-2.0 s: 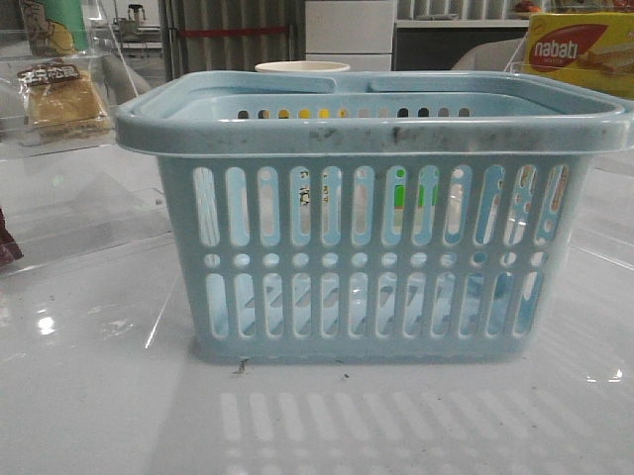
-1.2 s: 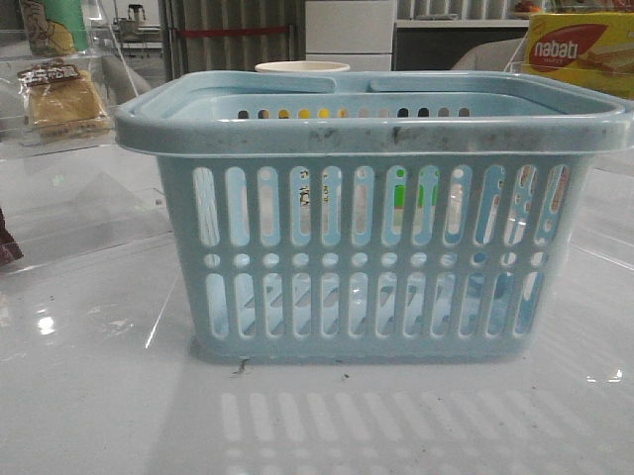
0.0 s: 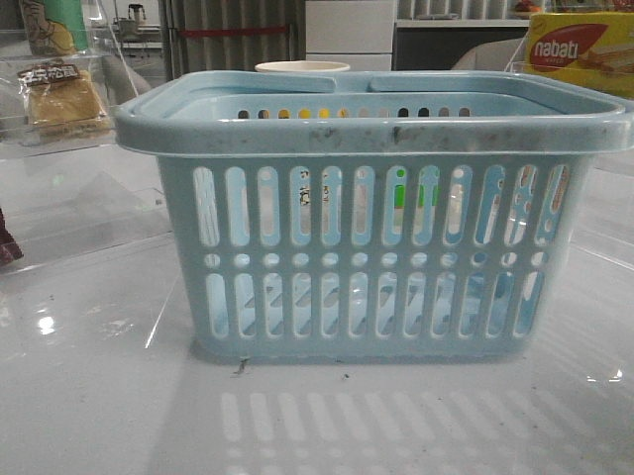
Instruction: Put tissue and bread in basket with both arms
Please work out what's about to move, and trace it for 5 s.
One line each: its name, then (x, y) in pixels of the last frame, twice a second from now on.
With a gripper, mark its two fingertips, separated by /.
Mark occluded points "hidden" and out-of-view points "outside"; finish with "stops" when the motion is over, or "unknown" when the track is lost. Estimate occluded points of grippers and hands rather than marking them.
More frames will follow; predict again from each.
small black tissue pack: hidden hidden hidden hidden hidden hidden hidden hidden (432, 2) (389, 119) (397, 197)

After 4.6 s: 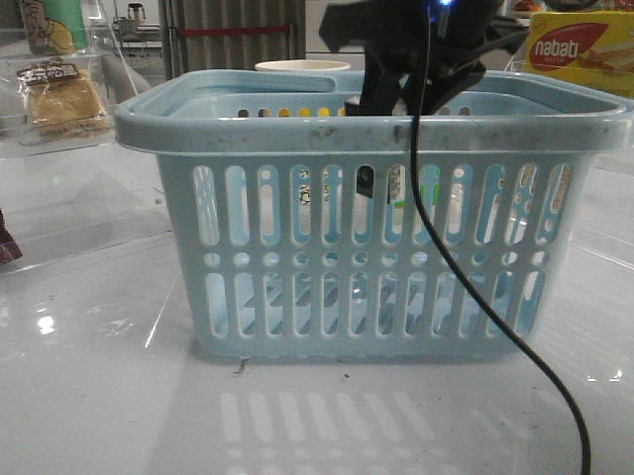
bread in clear wrapper: (62, 103) (62, 103) (62, 103) (62, 103) (62, 103) (62, 103) (64, 102) (66, 101) (70, 88) (62, 32) hidden
small black tissue pack: (377, 149) (402, 209) (427, 268) (437, 292) stops
left gripper: outside outside outside outside outside (33, 62)/(0, 64) (54, 91)/(7, 93) (59, 106)/(18, 108) (48, 94)/(25, 95) (37, 27)/(12, 27) outside

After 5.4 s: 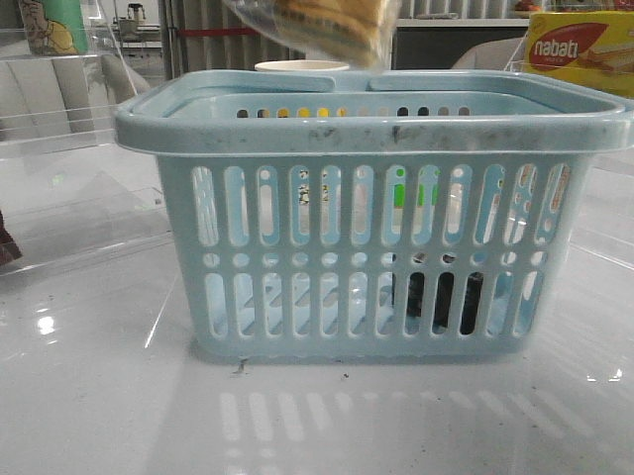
bread in clear wrapper: (322, 17) (337, 158) (323, 247) stops
left gripper: outside (313, 144)/(295, 147) (325, 140)/(280, 145) outside outside outside outside outside outside outside outside

